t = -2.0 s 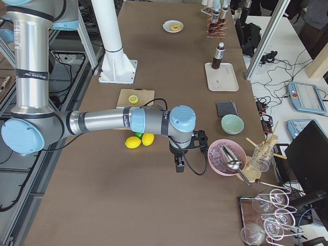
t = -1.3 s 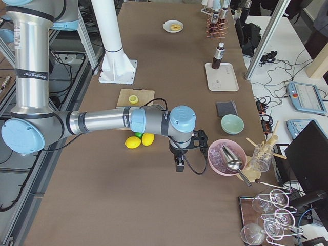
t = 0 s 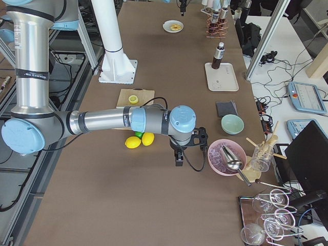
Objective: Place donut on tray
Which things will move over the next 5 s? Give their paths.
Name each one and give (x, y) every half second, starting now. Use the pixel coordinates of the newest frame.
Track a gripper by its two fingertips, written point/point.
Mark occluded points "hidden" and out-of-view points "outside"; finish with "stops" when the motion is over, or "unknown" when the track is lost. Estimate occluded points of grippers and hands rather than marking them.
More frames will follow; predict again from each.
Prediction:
white plate: (173, 26) (174, 26) (174, 27) (175, 27) (178, 27) (180, 29) (183, 33) (185, 36) (185, 43) (184, 52) (184, 53)
golden donut: (176, 27) (176, 27) (176, 27) (177, 27) (180, 28) (183, 30) (186, 33) (189, 36) (189, 43) (189, 52) (189, 53)
left gripper: (182, 16)/(182, 14) (180, 18)/(180, 17) (178, 21)/(178, 19) (177, 23)/(177, 21) (179, 23)/(179, 21) (181, 24)/(181, 22) (182, 27)/(182, 25) (184, 30)/(184, 28) (182, 37)/(182, 36) (179, 45)/(179, 44) (178, 46)/(179, 45)
right gripper: (179, 166)/(179, 160) (179, 165)/(179, 160) (179, 164)/(179, 159) (179, 162)/(179, 156) (182, 154)/(182, 149) (184, 142)/(184, 137) (186, 124)/(187, 120) (189, 106)/(189, 102) (187, 87)/(188, 84) (184, 69)/(185, 65) (183, 65)/(184, 62)

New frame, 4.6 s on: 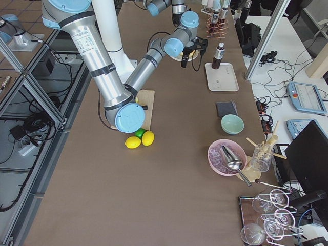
white plate: (184, 53) (184, 53) (184, 53) (184, 53) (185, 54) (187, 56) (195, 63) (206, 69) (216, 75) (222, 79) (221, 78)
golden donut: (189, 53) (189, 53) (189, 53) (189, 53) (190, 54) (192, 57) (199, 64) (210, 70) (220, 76) (226, 80) (226, 80)
left gripper: (178, 46)/(179, 45) (178, 46)/(179, 45) (178, 46)/(178, 45) (178, 46)/(178, 44) (178, 44)/(179, 42) (178, 41)/(179, 38) (181, 30)/(182, 28) outside outside outside outside
right gripper: (183, 67)/(184, 64) (183, 65)/(184, 61) (182, 63)/(183, 59) (181, 62)/(182, 58) (180, 62)/(182, 59) (181, 64)/(182, 62) (186, 69)/(187, 68) (194, 74)/(195, 73) (201, 80)/(203, 78) (205, 83)/(206, 79) (204, 84)/(205, 78)

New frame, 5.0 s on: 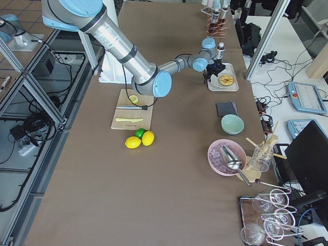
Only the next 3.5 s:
right gripper: (204, 84)/(205, 77) (204, 94)/(205, 89) (204, 105)/(205, 100) (204, 117)/(204, 113) (194, 143)/(194, 139) (185, 166)/(185, 162) (179, 174)/(179, 169) (175, 179)/(175, 174)

